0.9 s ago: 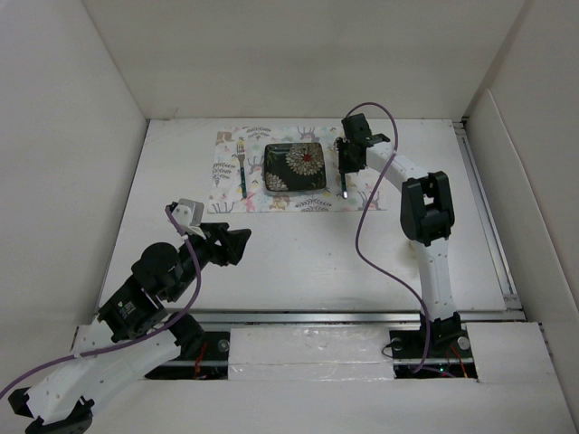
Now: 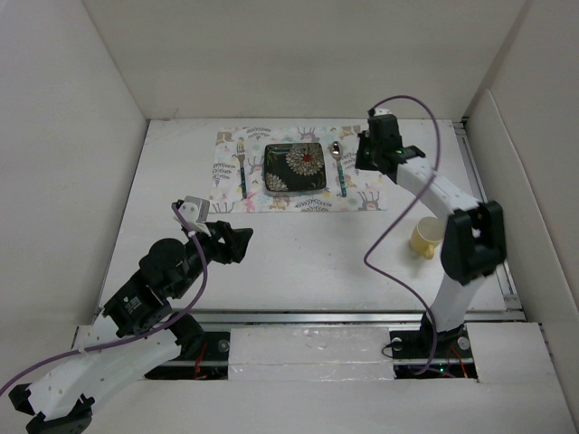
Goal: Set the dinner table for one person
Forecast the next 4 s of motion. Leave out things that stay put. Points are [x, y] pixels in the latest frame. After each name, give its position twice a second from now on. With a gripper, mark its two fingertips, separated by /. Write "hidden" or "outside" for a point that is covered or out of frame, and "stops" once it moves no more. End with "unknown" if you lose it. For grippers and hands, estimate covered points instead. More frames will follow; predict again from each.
yellow mug: [426, 237] [426, 237] [426, 237] [400, 185] [373, 132] [363, 132] [359, 133] stops
robot's left gripper: [231, 223]/[252, 229] [235, 225]/[249, 229] [235, 225]/[251, 230] [234, 225]/[252, 231] [230, 223]/[252, 229] [229, 223]/[251, 229] [229, 222]/[251, 228] [227, 222]/[252, 228] [206, 220]/[234, 224]
robot's right gripper: [359, 161]/[359, 161] [413, 205]/[430, 211] [414, 215]/[428, 220] [415, 189]/[415, 189] [366, 119]/[366, 119] [353, 124]/[353, 124] [347, 124]/[356, 125] [350, 106]/[367, 108] [392, 149]/[422, 153]

